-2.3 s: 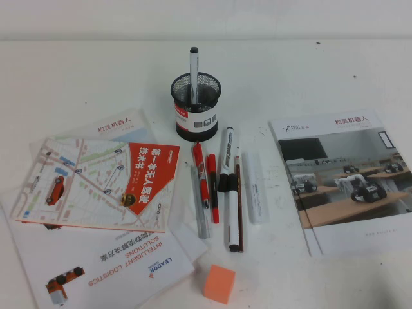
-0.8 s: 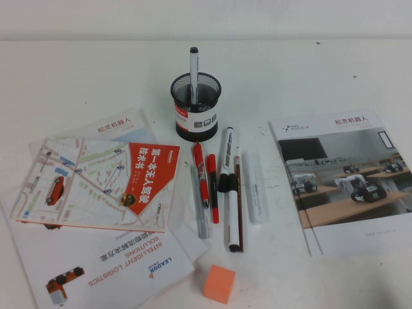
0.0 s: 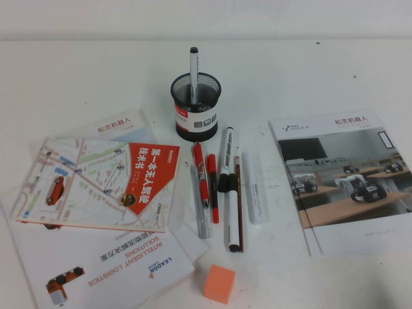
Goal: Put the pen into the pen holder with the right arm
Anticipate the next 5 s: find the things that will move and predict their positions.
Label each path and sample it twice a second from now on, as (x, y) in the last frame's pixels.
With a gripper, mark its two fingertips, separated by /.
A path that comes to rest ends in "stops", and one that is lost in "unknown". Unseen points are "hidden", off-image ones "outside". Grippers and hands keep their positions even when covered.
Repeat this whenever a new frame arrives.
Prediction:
white paint marker: (256, 188) (256, 188) (256, 188) (256, 188) (256, 188) (256, 188) (256, 188) (256, 188) (256, 188) (256, 188) (258, 156)
robot's right gripper: outside outside outside outside outside (393, 213)/(393, 213) (282, 182)/(282, 182) (258, 181)/(258, 181) (249, 189)/(267, 183) (251, 198)/(268, 193) (254, 195)/(261, 194)

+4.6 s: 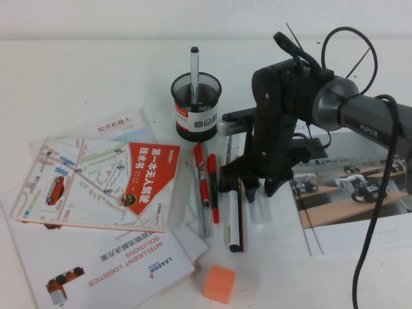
white paint marker: (256, 188) (258, 148) (253, 117) (231, 106) (209, 94) (203, 91) stops
robot's right gripper: (251, 197)/(267, 193) (253, 186)/(261, 185) (259, 91)/(267, 91) (209, 47)/(216, 46) (191, 68)/(209, 65) (231, 26)/(231, 26) (320, 70)/(320, 70) (372, 151)/(372, 151) (392, 187)/(392, 187) outside outside

